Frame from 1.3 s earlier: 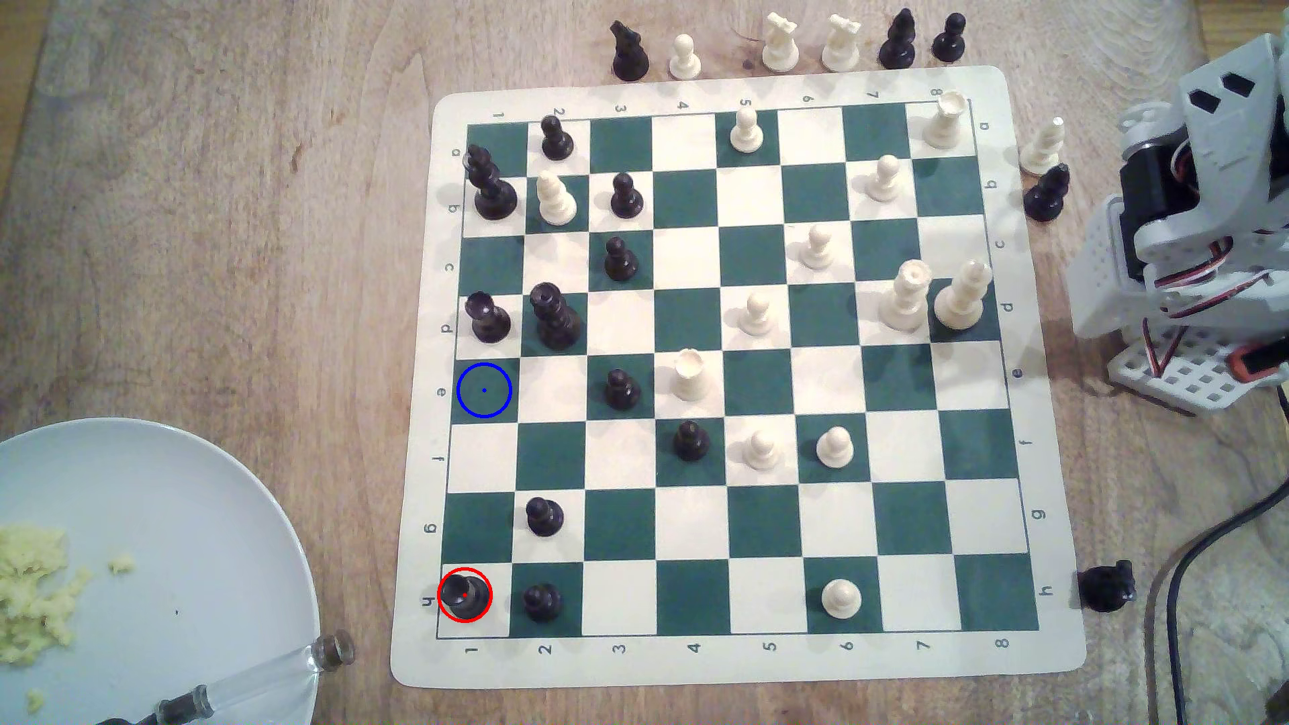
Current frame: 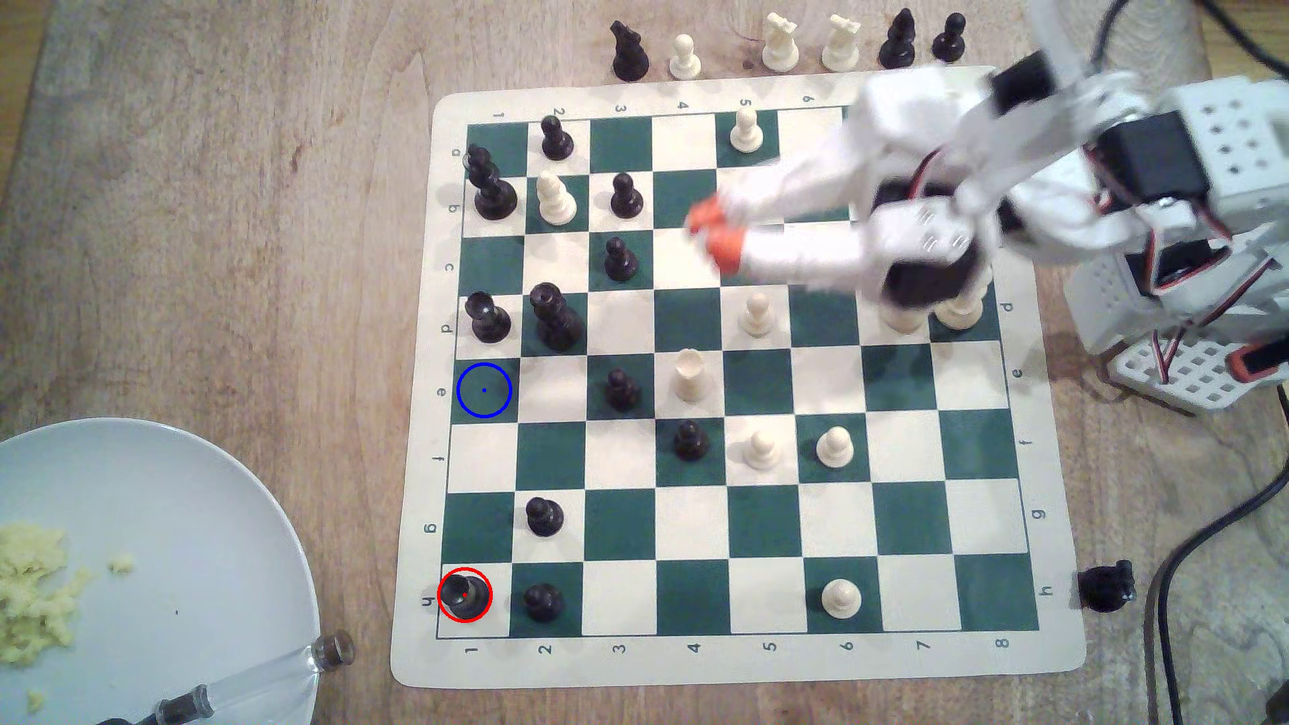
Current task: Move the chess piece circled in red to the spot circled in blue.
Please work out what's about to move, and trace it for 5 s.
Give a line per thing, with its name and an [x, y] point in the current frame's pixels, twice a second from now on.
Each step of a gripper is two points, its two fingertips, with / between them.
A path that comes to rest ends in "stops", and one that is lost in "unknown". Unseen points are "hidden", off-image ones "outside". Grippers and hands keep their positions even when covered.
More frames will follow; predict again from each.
black rook: [465, 594] [465, 594] [465, 594] [465, 594] [465, 594] [465, 594] [465, 594] [465, 594] [465, 594] [452, 551] [438, 508]
gripper: [695, 272]/[695, 271] [600, 490]/[600, 489] [544, 608]/[533, 588] [497, 613]/[483, 589] [479, 609]/[462, 576] [471, 614]/[455, 582] [467, 619]/[451, 588] [470, 619]/[457, 593] [468, 620]/[457, 597] [471, 620]/[463, 603] [455, 597]/[447, 580]

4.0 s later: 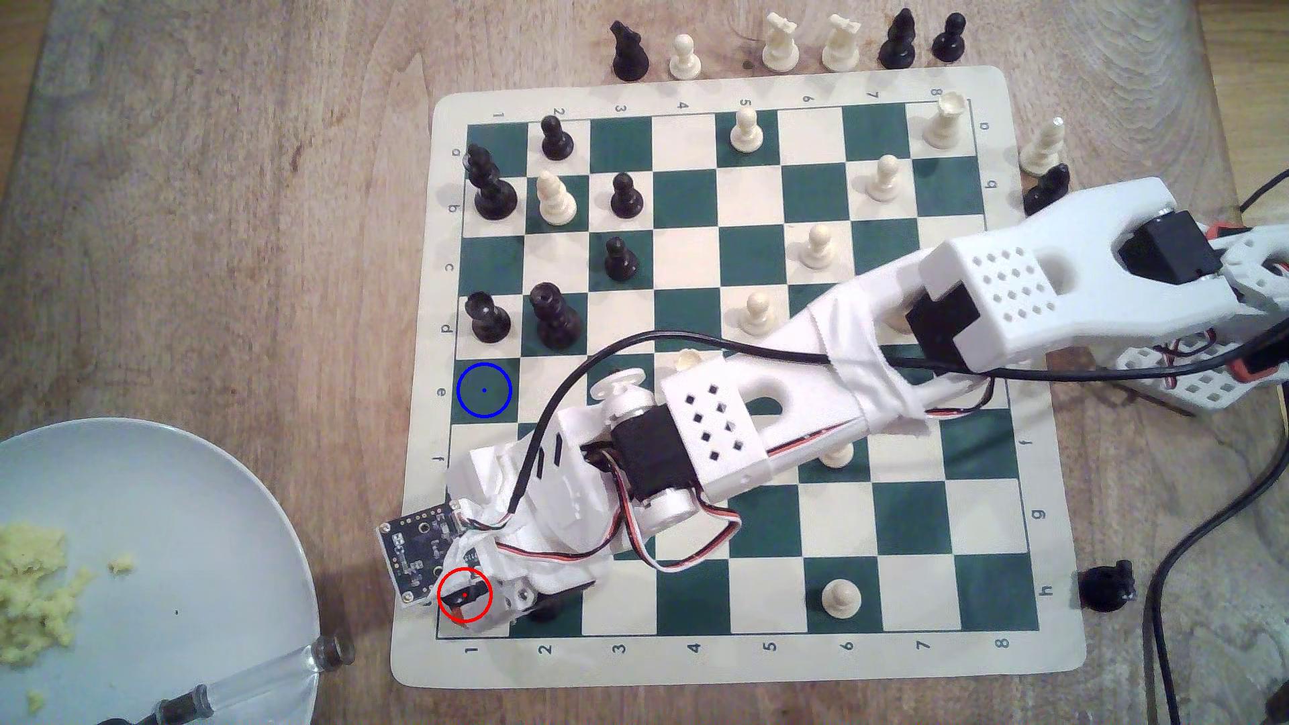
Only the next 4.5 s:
black rook: [465, 594] [452, 551] [438, 508] [434, 458] [467, 380] [480, 373] stops
gripper: [468, 620]/[457, 597] [471, 620]/[463, 603] [455, 597]/[447, 580] [458, 499]/[452, 480] [476, 419]/[472, 402] [482, 405]/[478, 389] [473, 415]/[470, 398] [472, 404]/[469, 388] [476, 405]/[473, 387] [482, 404]/[477, 376]

